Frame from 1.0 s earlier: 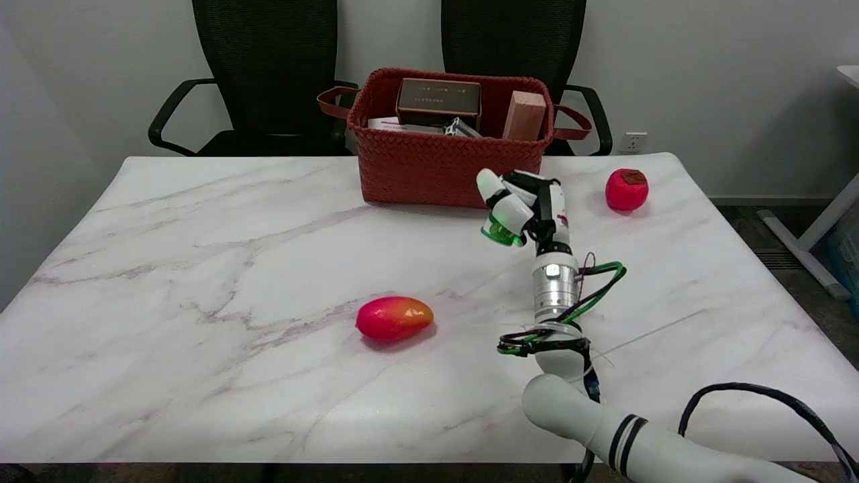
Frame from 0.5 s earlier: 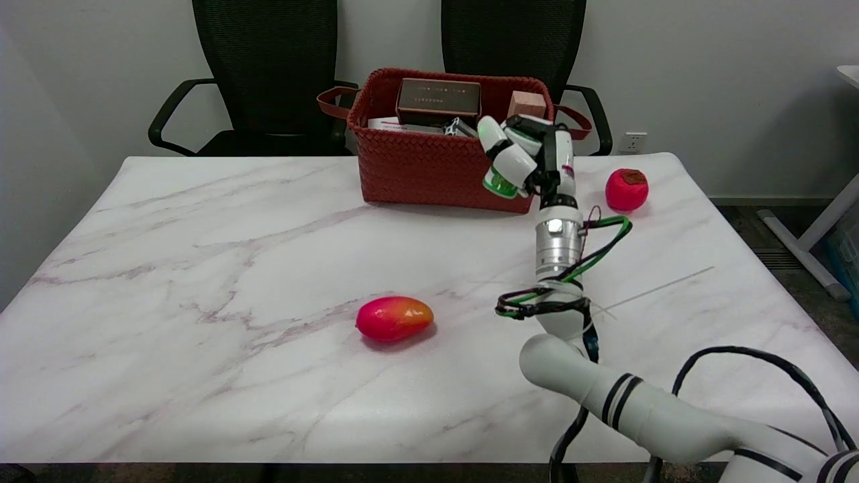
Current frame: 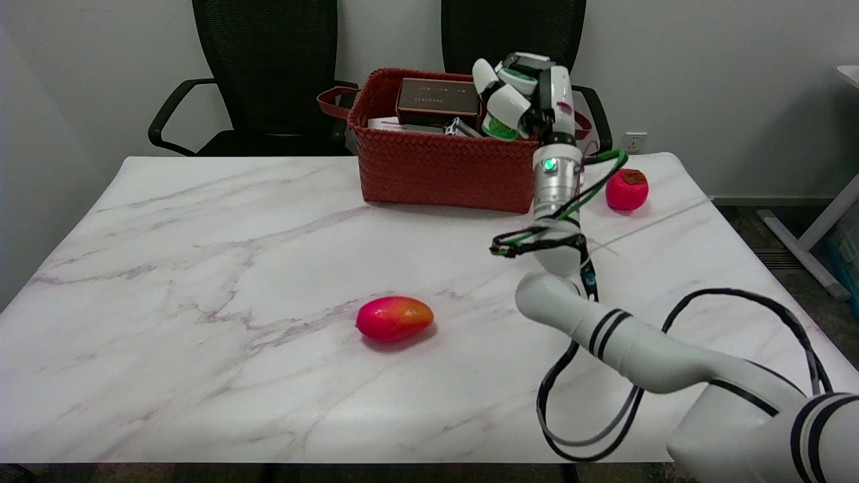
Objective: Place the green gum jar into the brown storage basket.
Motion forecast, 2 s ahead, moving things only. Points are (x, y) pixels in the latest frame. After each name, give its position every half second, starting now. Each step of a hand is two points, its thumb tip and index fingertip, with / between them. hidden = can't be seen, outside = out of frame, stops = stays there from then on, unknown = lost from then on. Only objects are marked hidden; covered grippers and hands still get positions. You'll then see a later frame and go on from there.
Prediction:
green gum jar: (509, 103) (513, 79) (526, 97) hidden hidden
white five-fingered robot hand: (481, 64)/(506, 63) (475, 48)/(499, 48) (494, 72)/(515, 67) (504, 81)/(540, 59) (508, 80)/(572, 32)

